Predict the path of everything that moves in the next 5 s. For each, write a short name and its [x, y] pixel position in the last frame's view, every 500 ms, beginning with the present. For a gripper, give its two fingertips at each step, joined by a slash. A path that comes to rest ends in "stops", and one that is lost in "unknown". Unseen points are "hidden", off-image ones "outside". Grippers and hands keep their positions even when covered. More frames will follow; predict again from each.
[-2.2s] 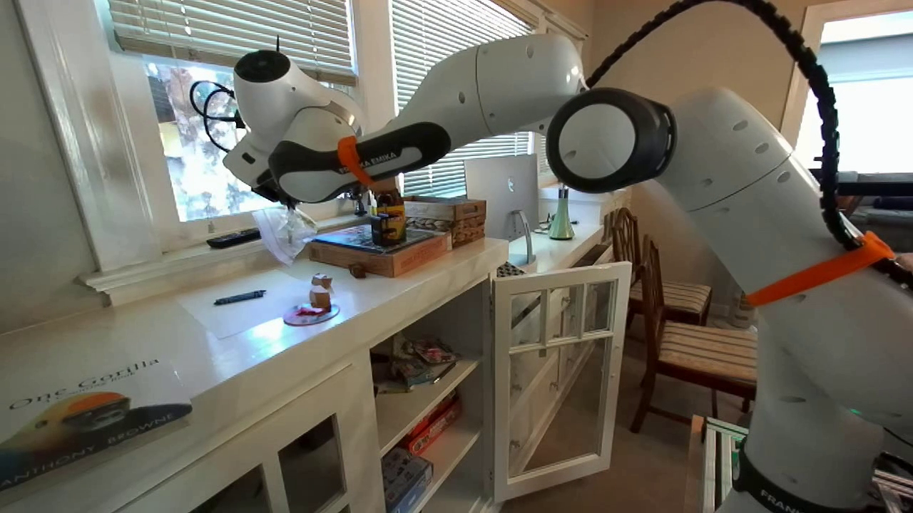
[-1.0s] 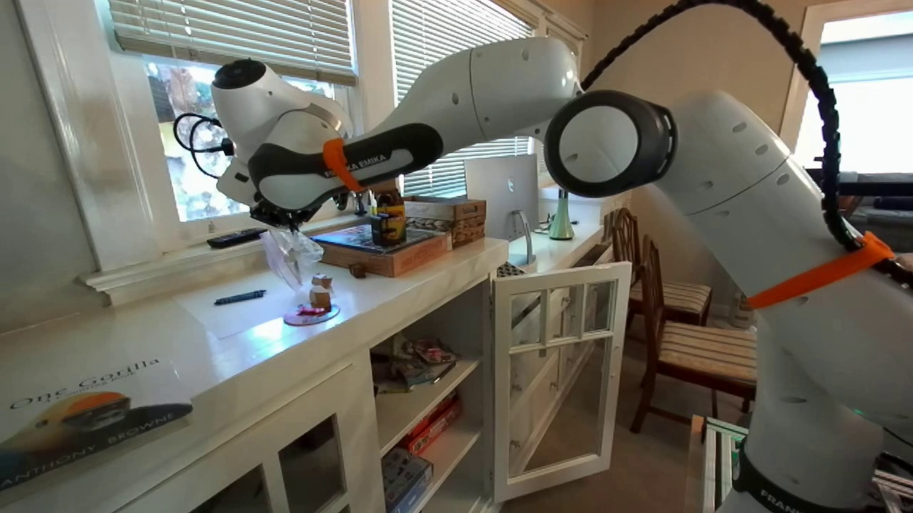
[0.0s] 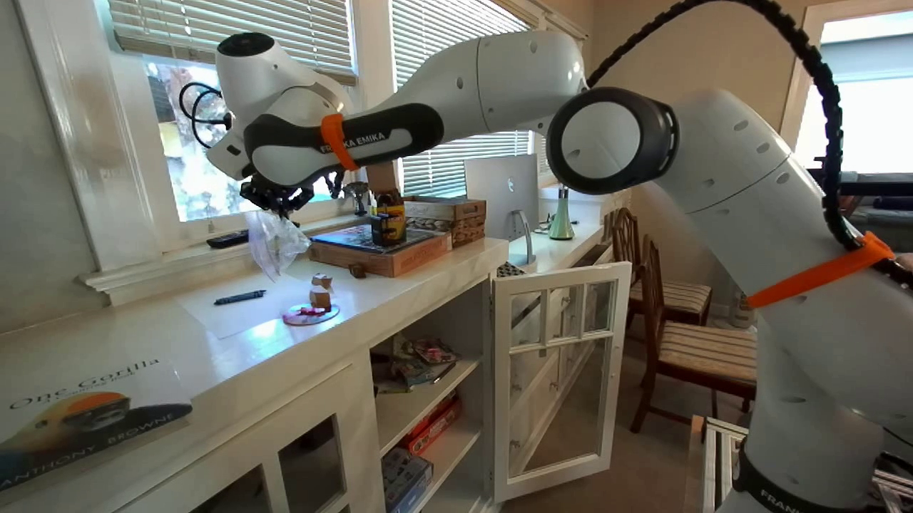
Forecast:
clear plastic zip bag: [275, 242] [279, 242] [282, 241] [284, 242] [285, 246] [285, 249] [285, 258] [288, 266] [291, 268] [282, 272] [269, 278]
yellow crayon: [278, 249] [282, 250] [287, 252] [290, 253] [290, 256] [291, 259] [290, 269] [293, 277] [293, 280] [290, 284] [287, 287]
yellow-green crayon: [281, 249] [285, 250] [288, 252] [291, 253] [292, 256] [292, 259] [291, 269] [294, 277] [294, 280] [294, 284] [294, 289]
yellow-green crayon: [280, 252] [283, 253] [287, 254] [290, 256] [290, 259] [291, 262] [290, 272] [293, 280] [294, 283] [293, 286] [291, 290]
gripper: [285, 219]/[286, 219] [286, 220]/[287, 220] [285, 231]/[286, 231] [302, 214]/[302, 214] [296, 220]/[297, 220] [293, 222]/[294, 222] [294, 233]/[294, 233] [302, 240]/[302, 240] [297, 243]/[308, 243] [288, 241]/[324, 243] [290, 241]/[334, 245]

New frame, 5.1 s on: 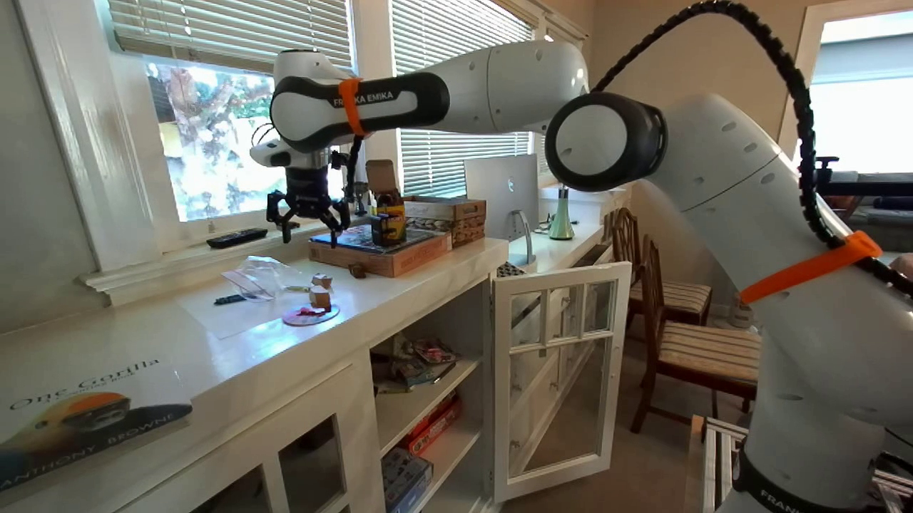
gripper: [291, 242]/[334, 246] [290, 260]/[335, 261] [284, 270]/[328, 272] [283, 269]/[326, 273] [293, 256]/[336, 261] [305, 275]/[347, 278] [306, 273]/[347, 279] [309, 273]/[346, 281] [319, 279]/[333, 283] [313, 273]/[334, 281] [301, 267]/[332, 283]

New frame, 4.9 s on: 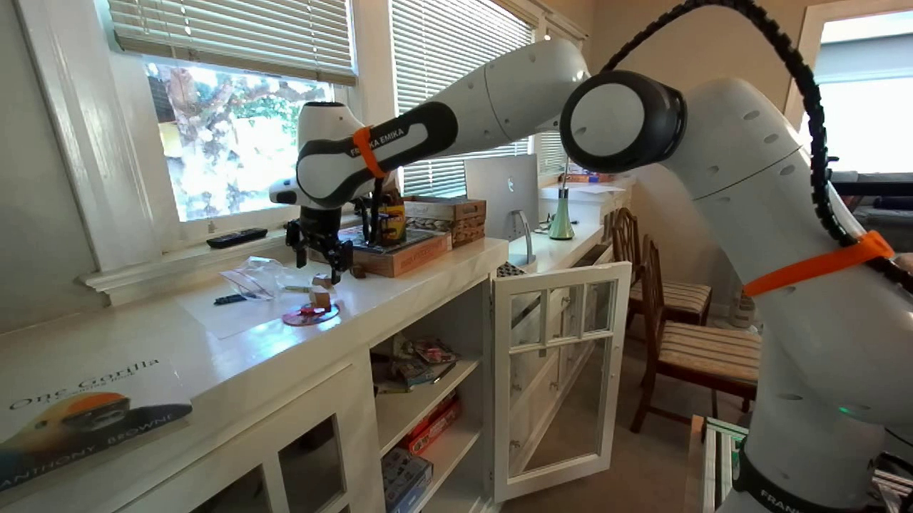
clear plastic zip bag: [267, 279] [267, 279] [263, 280] [260, 281] [260, 277] [265, 271] [273, 256] [280, 241] [280, 235] [279, 229] [279, 225]
yellow crayon: [287, 288] [287, 288] [285, 288] [283, 288] [276, 287] [278, 281] [282, 268] [287, 255] [287, 249] [287, 243] [287, 240]
yellow-green crayon: [294, 289] [294, 289] [292, 288] [290, 287] [281, 286] [282, 281] [286, 268] [290, 255] [290, 249] [289, 243] [290, 240]
yellow-green crayon: [291, 291] [291, 291] [289, 290] [287, 289] [278, 288] [279, 283] [284, 270] [288, 257] [288, 252] [288, 246] [288, 243]
gripper: [303, 267]/[336, 282] [294, 270]/[321, 286] [294, 279]/[303, 284] [296, 282]/[297, 282] [288, 260]/[289, 260] [287, 246]/[287, 246] [284, 227]/[284, 227] [283, 207]/[284, 207] [284, 195]/[284, 195] [282, 186]/[282, 186] [276, 186]/[276, 186]

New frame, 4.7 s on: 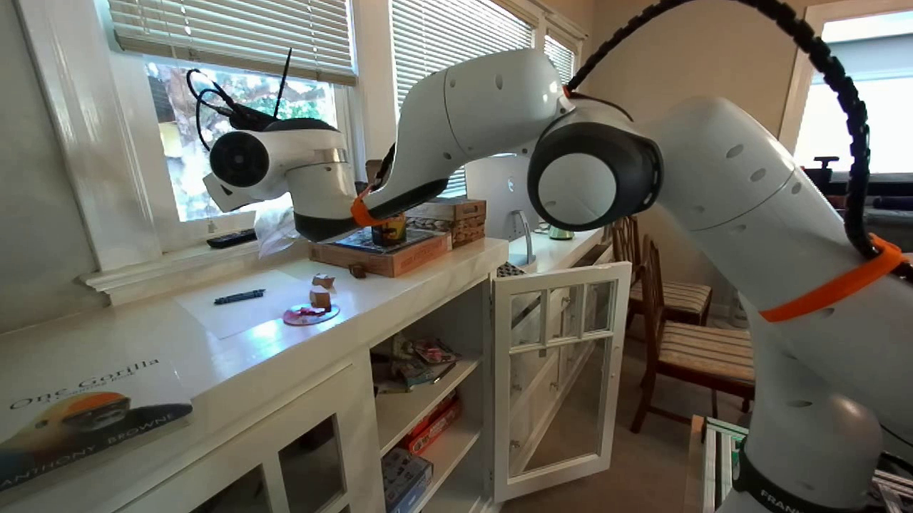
clear plastic zip bag: [277, 227] [281, 224] [286, 221] [291, 218] hidden hidden hidden hidden hidden hidden [302, 258]
yellow crayon: [285, 241] [288, 239] [291, 238] hidden hidden [283, 262] [286, 275] [262, 267] stops
yellow-green crayon: [288, 241] [291, 239] [294, 238] hidden hidden [294, 281] [289, 283] [295, 286] stops
yellow-green crayon: [287, 244] [289, 242] [292, 241] hidden hidden [310, 278] [297, 291] stops
gripper: [280, 183]/[280, 183] [277, 186]/[278, 186] [283, 177]/[283, 177] [285, 164]/[286, 164] [286, 156]/[286, 156] [285, 174]/[285, 174] [287, 172]/[287, 172] [287, 166]/[288, 166] [284, 170]/[301, 171] [275, 166]/[315, 177] [257, 154]/[299, 174]

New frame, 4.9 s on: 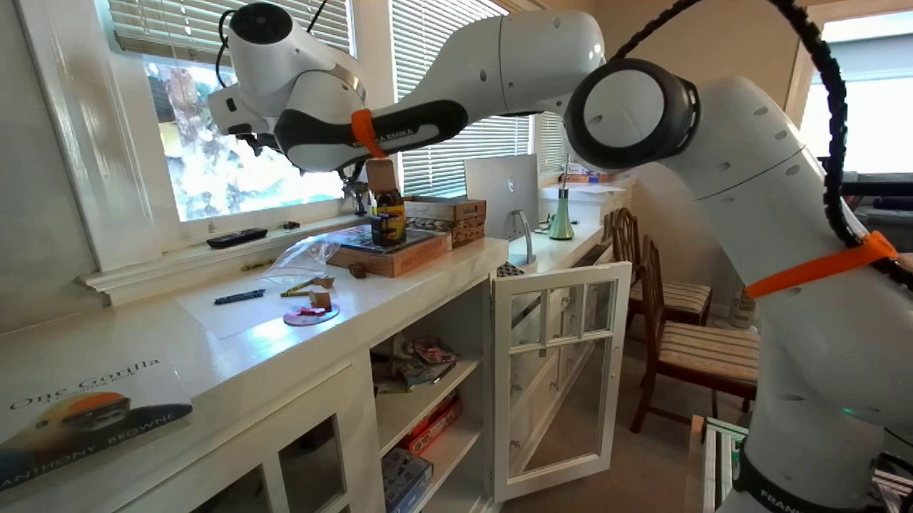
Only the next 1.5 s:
gripper: [260, 154]/[302, 173] [240, 172]/[285, 195] [240, 199]/[291, 219] [291, 222]/[346, 227]

